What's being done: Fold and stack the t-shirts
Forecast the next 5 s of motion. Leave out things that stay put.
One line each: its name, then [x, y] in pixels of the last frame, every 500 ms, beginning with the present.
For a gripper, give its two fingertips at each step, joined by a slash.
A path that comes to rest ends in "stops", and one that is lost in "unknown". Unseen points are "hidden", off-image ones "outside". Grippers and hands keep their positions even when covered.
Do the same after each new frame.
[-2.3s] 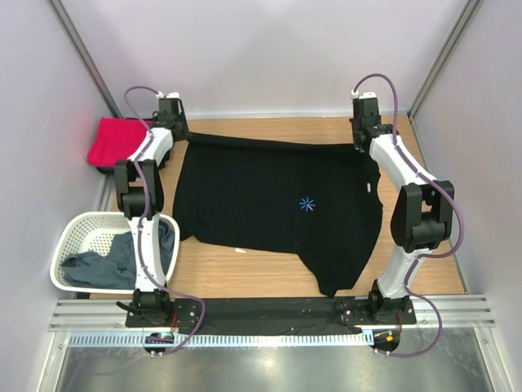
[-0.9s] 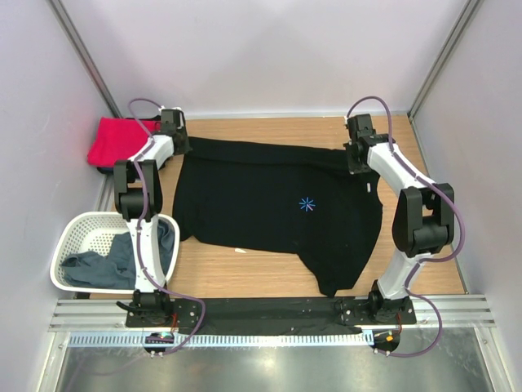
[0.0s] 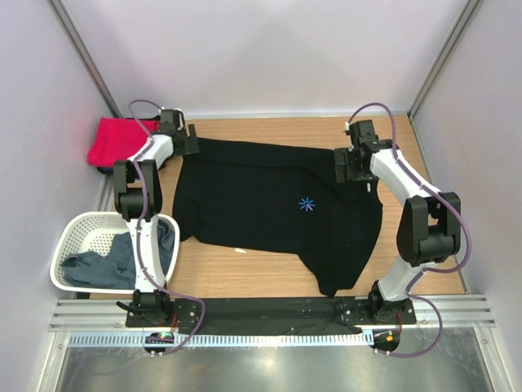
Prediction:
robot's left gripper: [175, 155]/[195, 151] [182, 136]/[204, 128] [200, 136]/[222, 128] [200, 136]/[222, 128] [198, 137]/[220, 129] [193, 144]/[216, 136] [193, 154]/[217, 145] [265, 173]/[287, 163] [295, 193]/[312, 183] [300, 189]/[310, 183] [302, 189]/[308, 185]
robot's right gripper: [343, 181]/[368, 179] [337, 159]/[357, 165] [330, 152]/[344, 157] [327, 158]/[334, 160] [329, 162]/[329, 162] [308, 175]/[309, 175] [298, 185]/[314, 188] [364, 180]/[382, 189] [360, 187]/[374, 196] [359, 192]/[370, 199] [356, 194]/[366, 200]

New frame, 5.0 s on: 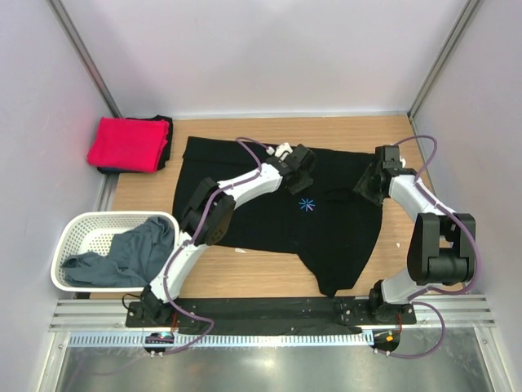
black t-shirt with blue star print: [285, 203] [285, 203] [285, 203] [284, 203] [283, 203] [283, 203] [291, 197] [301, 188] stops
robot's left gripper: [302, 189]/[308, 185] [303, 187]/[303, 187] [293, 185]/[293, 185] [288, 189]/[288, 189] [279, 191]/[293, 185] [226, 145]/[241, 135] [215, 157]/[229, 149] [215, 152]/[227, 144] [208, 142]/[226, 132] [204, 197]/[223, 183] [293, 227]/[316, 222]
robot's right gripper: [356, 194]/[366, 200] [351, 194]/[358, 199] [347, 193]/[352, 197] [347, 194]/[352, 197] [352, 184]/[357, 187] [352, 167]/[357, 170] [359, 154]/[364, 157] [364, 140]/[370, 142] [360, 126]/[382, 136] [374, 170]/[400, 187] [369, 230]/[389, 244]

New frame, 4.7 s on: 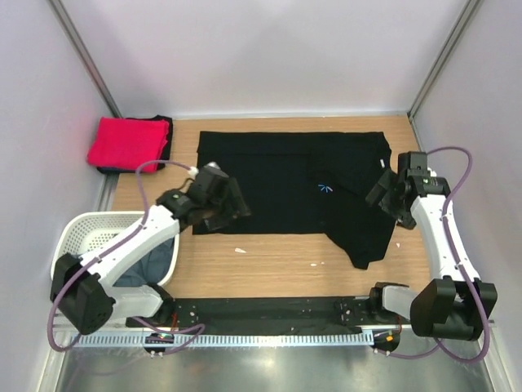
robot's left gripper: [228, 221]/[250, 211] [315, 242]/[336, 236] [346, 251]/[363, 244] [351, 253]/[366, 246] [355, 248]/[356, 248] [333, 244]/[340, 241] [348, 256]/[365, 247] [358, 251]/[362, 248] [339, 254]/[343, 252] [320, 254]/[330, 248] [340, 251]/[350, 245]
robot's right gripper: [371, 204]/[397, 222] [372, 225]/[393, 241] [402, 182]/[422, 203] [402, 184]/[422, 205] [401, 185]/[422, 205] [395, 195]/[417, 212] [395, 195]/[418, 213] [395, 195]/[418, 212] [385, 208]/[408, 224] [366, 238]/[384, 251] [370, 243]/[372, 245]

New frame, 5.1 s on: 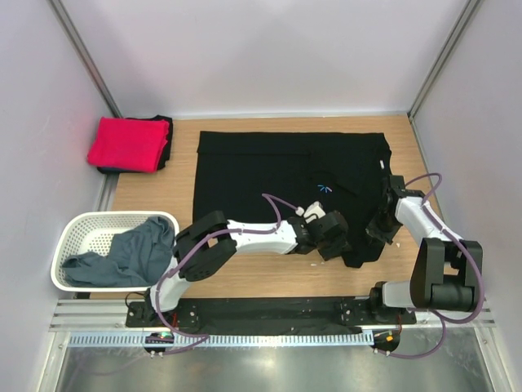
robot's left gripper: [341, 254]/[351, 248] [340, 254]/[347, 250] [339, 248]/[342, 246] [340, 245]/[340, 245] [330, 247]/[330, 247] [309, 257]/[313, 254] [303, 257]/[318, 252] [334, 244]/[350, 248] [329, 245]/[340, 254] [329, 253]/[335, 260] [330, 259]/[331, 261]
robot's right gripper: [370, 244]/[371, 245] [370, 244]/[371, 245] [370, 244]/[371, 245] [370, 245]/[371, 246] [372, 246]/[373, 246] [374, 243]/[375, 244] [371, 231]/[373, 232] [371, 229]/[372, 229] [375, 222]/[375, 222] stops

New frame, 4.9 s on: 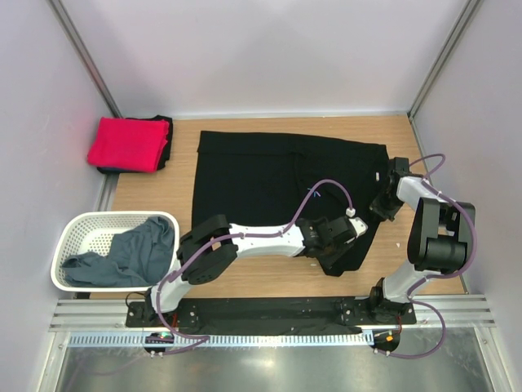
robot's left gripper: [329, 257]/[333, 262] [316, 265]/[316, 265] [292, 272]/[293, 272] [289, 256]/[304, 273] [234, 203]/[257, 199] [218, 184]/[236, 176] [213, 176]/[230, 168] [212, 174]/[229, 165] [192, 175]/[213, 161] [196, 219]/[214, 207] [190, 228]/[202, 217]
robot's right gripper: [374, 220]/[374, 220] [374, 219]/[375, 219] [374, 218]/[374, 218] [374, 204]/[388, 214] [369, 207]/[382, 217] [368, 179]/[378, 186] [367, 162]/[377, 169] [366, 147]/[378, 154] [378, 121]/[402, 138] [367, 200]/[390, 220] [371, 202]/[395, 221]

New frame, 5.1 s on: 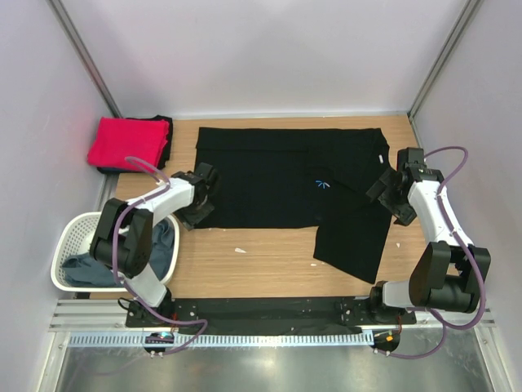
robot's left gripper: [191, 228]/[202, 217] [191, 229]/[202, 219] [197, 221]/[198, 221] stops
robot's right gripper: [372, 202]/[395, 221] [373, 206]/[396, 225] [375, 214]/[397, 235] [365, 246]/[386, 267] [359, 259]/[377, 277] [352, 253]/[371, 272] [354, 241]/[373, 261] [365, 249]/[384, 267] [363, 258]/[382, 268] [357, 257]/[378, 267] [345, 255]/[365, 268]

